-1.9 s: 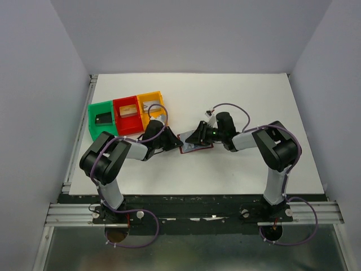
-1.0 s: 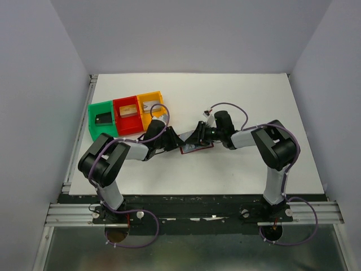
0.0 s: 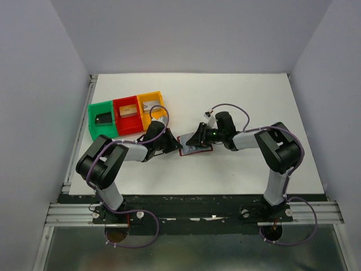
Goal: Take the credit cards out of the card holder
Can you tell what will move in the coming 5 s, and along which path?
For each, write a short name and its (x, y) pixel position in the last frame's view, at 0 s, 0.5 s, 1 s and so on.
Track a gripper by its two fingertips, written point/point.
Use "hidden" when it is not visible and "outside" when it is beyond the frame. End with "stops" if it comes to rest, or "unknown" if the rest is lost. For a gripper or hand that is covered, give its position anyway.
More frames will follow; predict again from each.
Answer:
red card holder: (195, 143) (195, 144) (196, 145) (195, 145) (195, 146) (192, 147) (189, 148) stops
silver credit card: (189, 143) (191, 143) (192, 143) (194, 143) (196, 143) (203, 140) (210, 136) (205, 150) (199, 164) (198, 163) (197, 158)
robot's left gripper: (182, 146)/(182, 146) (182, 146)/(182, 146) (182, 146)/(182, 146) (182, 146)/(182, 146) (182, 146)/(182, 146) (180, 148)/(180, 148) (170, 149)/(179, 146) (173, 129)/(184, 132) (187, 141)/(187, 151) (191, 150)/(190, 158) (192, 157)/(192, 157)
robot's right gripper: (186, 144)/(189, 145) (188, 145)/(191, 146) (191, 144)/(193, 145) (194, 144)/(195, 145) (197, 145)/(197, 145) (202, 144)/(202, 144) (211, 140)/(211, 140) (206, 154)/(206, 154) (203, 166)/(203, 166) stops

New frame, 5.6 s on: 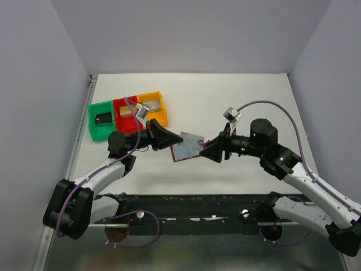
silver credit card: (192, 141) (192, 138) (191, 138) (190, 138) (199, 127) (215, 103) (217, 108) (215, 112) (213, 115) stops
robot's left gripper: (182, 138)/(182, 138) (182, 135)/(182, 135) (182, 135)/(182, 135) (180, 135)/(180, 135) (168, 126)/(169, 132) (160, 131)/(168, 134) (160, 135)/(168, 138) (160, 135)/(168, 138) (160, 135)/(168, 138) (159, 137)/(168, 138) (162, 141)/(176, 140)
robot's right gripper: (200, 152)/(205, 146) (197, 143)/(200, 139) (196, 141)/(198, 139) (198, 141)/(198, 141) (218, 116)/(218, 116) (219, 104)/(219, 104) (220, 108)/(220, 108) (220, 113)/(220, 113) (221, 113)/(224, 114) (225, 107)/(231, 108) (214, 121)/(232, 120)

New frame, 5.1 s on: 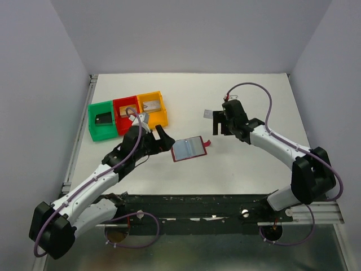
red card holder: (188, 148) (188, 148) (188, 148) (188, 150) (187, 154) (188, 155) stops
robot's left gripper: (159, 143)/(174, 140) (157, 149)/(170, 144) (161, 147)/(173, 143) (168, 147)/(178, 146) (171, 152)/(181, 153) (181, 152)/(189, 154) (188, 152)/(196, 154) (191, 152)/(199, 154) (194, 154)/(201, 156) (195, 156)/(201, 158) (194, 158)/(199, 159)
robot's right gripper: (214, 129)/(231, 129) (207, 142)/(218, 141) (207, 144)/(210, 143) (207, 145)/(207, 145) (207, 159)/(207, 159) (206, 156)/(206, 156) stops

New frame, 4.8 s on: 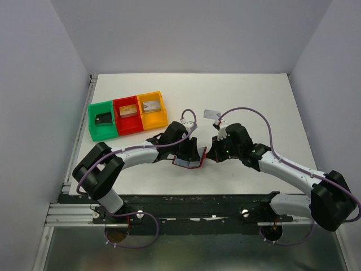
robot's left gripper: (195, 157)/(200, 159) (193, 157)/(197, 158) (188, 152)/(193, 153) (174, 149)/(179, 149) (179, 149)/(184, 149) (182, 146)/(183, 146) (180, 144)/(180, 144) (181, 147)/(181, 147) (181, 150)/(181, 150) stops
robot's right gripper: (207, 156)/(207, 156) (207, 156)/(207, 156) (207, 156)/(207, 156) (208, 156)/(208, 156) (209, 155)/(215, 153) (203, 146)/(213, 143) (190, 148)/(195, 148) (188, 150)/(194, 151) stops

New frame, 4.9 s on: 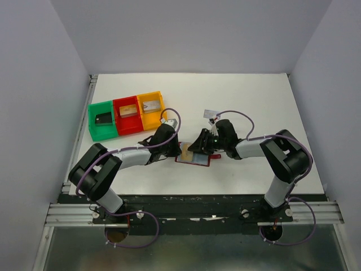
robot's right gripper: (188, 149)/(192, 151) (187, 148)/(190, 151) (186, 148)/(189, 150) (185, 154)/(189, 156) (187, 155)/(192, 157) (187, 153)/(192, 155) (186, 156)/(191, 158) (188, 157)/(193, 158) stops

